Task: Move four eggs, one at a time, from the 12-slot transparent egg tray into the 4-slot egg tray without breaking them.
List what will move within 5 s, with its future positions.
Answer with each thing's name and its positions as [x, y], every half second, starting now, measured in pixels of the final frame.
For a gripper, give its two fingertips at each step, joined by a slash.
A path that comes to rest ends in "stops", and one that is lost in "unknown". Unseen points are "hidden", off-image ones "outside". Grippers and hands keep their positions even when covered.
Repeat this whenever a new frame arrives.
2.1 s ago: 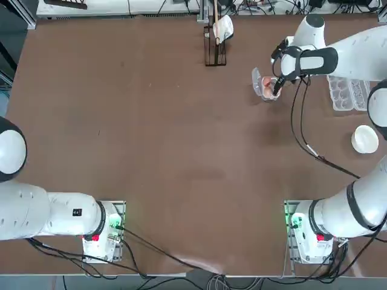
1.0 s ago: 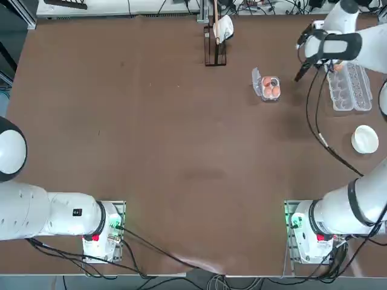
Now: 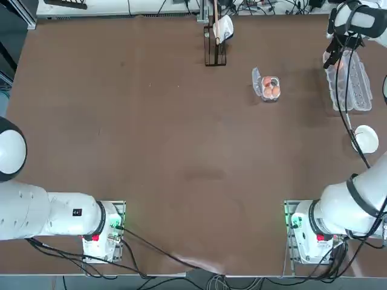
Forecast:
right gripper: [325, 68]/[327, 52] [329, 67]/[330, 51] [332, 66]/[332, 50] [336, 66]/[334, 49] [338, 69]/[335, 53] [339, 72]/[336, 57] [340, 75]/[337, 59] [339, 75]/[336, 60] [337, 76]/[334, 61] [338, 72]/[335, 58] [339, 67]/[336, 55]

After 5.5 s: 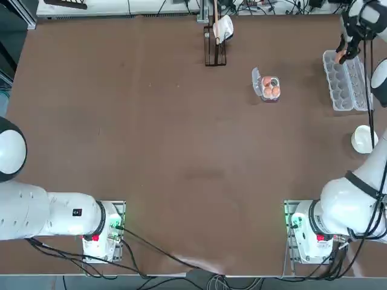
brown egg: [340, 57] [333, 44] [305, 51] [286, 60] [280, 71] [278, 75] [278, 76] [277, 78] stops
right gripper: [340, 63]/[337, 51] [333, 50]/[331, 38] [301, 57]/[306, 47] [282, 65]/[288, 57] [276, 75]/[283, 67] [274, 79]/[282, 70] [274, 80]/[283, 72] [273, 82]/[282, 74] [272, 83]/[282, 76] [274, 78]/[286, 70] [281, 58]/[295, 51]

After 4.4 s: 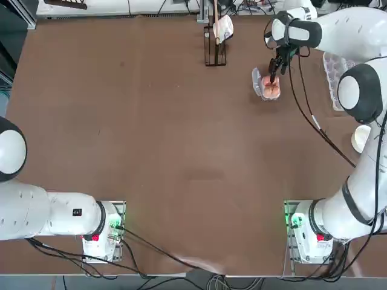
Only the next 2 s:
right gripper: [272, 83]/[283, 74] [281, 64]/[293, 57] [282, 38]/[299, 33] outside outside

